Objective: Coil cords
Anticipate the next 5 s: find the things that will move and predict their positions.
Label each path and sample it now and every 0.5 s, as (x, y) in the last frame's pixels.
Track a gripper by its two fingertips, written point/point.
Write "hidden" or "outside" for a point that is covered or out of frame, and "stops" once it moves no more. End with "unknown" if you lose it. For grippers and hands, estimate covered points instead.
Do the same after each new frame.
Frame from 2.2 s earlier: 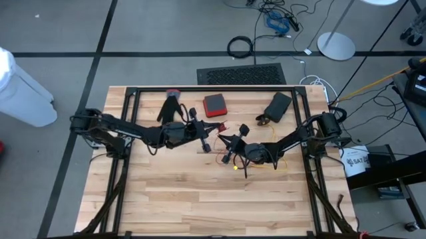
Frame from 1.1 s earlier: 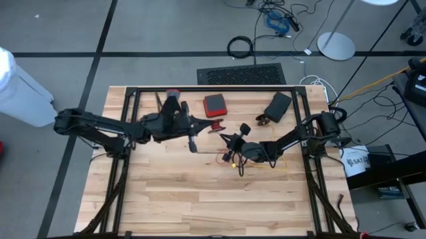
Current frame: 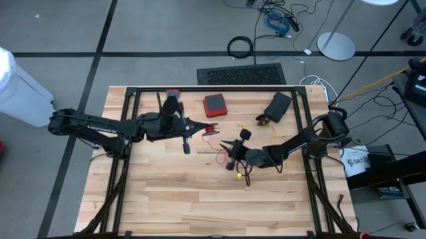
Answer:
red wire spool: (210, 129) (210, 130) (210, 130) (210, 131) (207, 135) (205, 138) (205, 138) (214, 130) (221, 127) (225, 125) (225, 124)
robot's left gripper: (208, 124)/(208, 124) (208, 125)/(208, 125) (208, 125)/(208, 125) (208, 126)/(208, 126) (205, 141)/(205, 141) (199, 140)/(199, 140) (204, 134)/(204, 134) (213, 126)/(213, 126) (220, 122)/(220, 122) (222, 122)/(222, 122) (223, 120)/(223, 120)
robot's right gripper: (221, 143)/(222, 141) (223, 147)/(224, 144) (224, 152)/(225, 148) (225, 149)/(225, 149) (232, 141)/(232, 141) (233, 139)/(233, 139) (229, 141)/(229, 141) (227, 140)/(227, 140) (222, 140)/(222, 140) (219, 138)/(219, 138) (219, 137)/(219, 137)

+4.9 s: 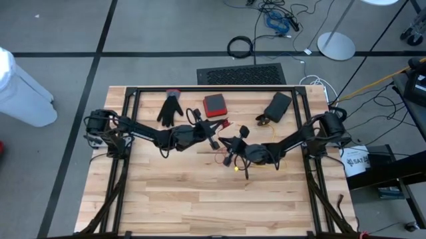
red wire spool: (226, 123) (224, 128) (215, 132) (212, 133) (214, 130) (216, 125) (219, 122) (223, 122) (227, 123) (222, 122) (211, 132)
robot's left gripper: (223, 120)/(223, 120) (222, 124)/(222, 124) (214, 132)/(214, 132) (210, 130)/(210, 130) (213, 123)/(213, 123) (214, 121)/(214, 121) (216, 117)/(216, 117) (222, 119)/(222, 119) (224, 119)/(224, 119) (219, 117)/(219, 117) (210, 125)/(210, 125)

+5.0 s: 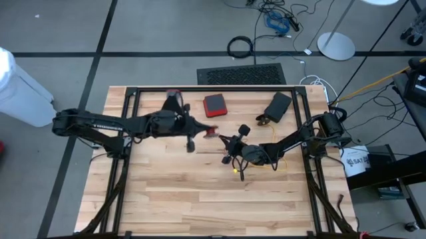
red wire spool: (211, 132) (206, 139) (208, 134) (215, 124) (219, 123) (223, 122) (226, 123) (228, 125) (229, 129) (228, 127) (228, 125)
robot's left gripper: (210, 125)/(210, 125) (207, 135)/(207, 135) (207, 131)/(207, 131) (214, 121)/(214, 121) (218, 116)/(218, 116) (221, 119)/(221, 119) (225, 119)/(225, 119) (225, 120)/(225, 120) (227, 126)/(227, 126) (226, 123)/(226, 123) (225, 121)/(225, 121)

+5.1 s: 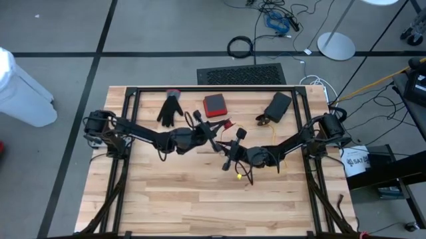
red wire spool: (228, 124) (221, 122) (207, 120) (197, 118) (196, 116) stops
thin red wire: (225, 147) (223, 146) (217, 145) (211, 146) (216, 150) (226, 162) (229, 171) (210, 167) stops
robot's left gripper: (225, 120)/(225, 120) (220, 118)/(220, 118) (204, 112)/(204, 112) (194, 109)/(194, 109) stops
robot's right gripper: (216, 142)/(216, 142) (217, 140)/(217, 140) (218, 140)/(218, 140) (221, 144)/(221, 144) (227, 160)/(227, 160) (241, 180)/(241, 179) (256, 203)/(256, 200) (279, 231)/(280, 229) (245, 193)/(246, 190) (226, 176)/(227, 173) (218, 177)/(218, 175)

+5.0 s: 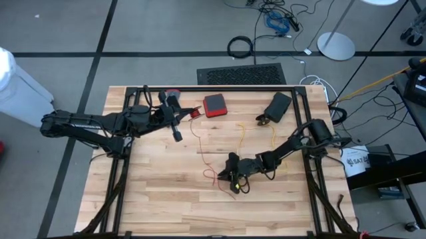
robot's right gripper: (218, 178)/(218, 175) (216, 178)/(216, 176) (214, 178)/(214, 176) (214, 178)/(215, 174) (214, 174)/(215, 170) (214, 172)/(215, 168) (208, 177)/(209, 173) (208, 177)/(209, 172) (208, 180)/(209, 175) (204, 181)/(205, 177) (206, 182)/(207, 180)

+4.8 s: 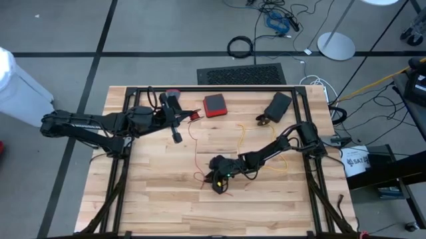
thin red wire: (202, 169) (208, 171) (218, 178) (231, 178) (241, 177) (242, 177) (243, 177) (242, 178) (234, 181) stops
robot's right gripper: (205, 181)/(206, 178) (215, 189)/(215, 189) (248, 206)/(248, 206) (279, 219)/(279, 219) (290, 225)/(290, 225) (297, 229)/(297, 229) (300, 230)/(300, 230) (295, 228)/(296, 226) (272, 212)/(274, 206) (244, 183)/(247, 176) (217, 153)/(218, 147)

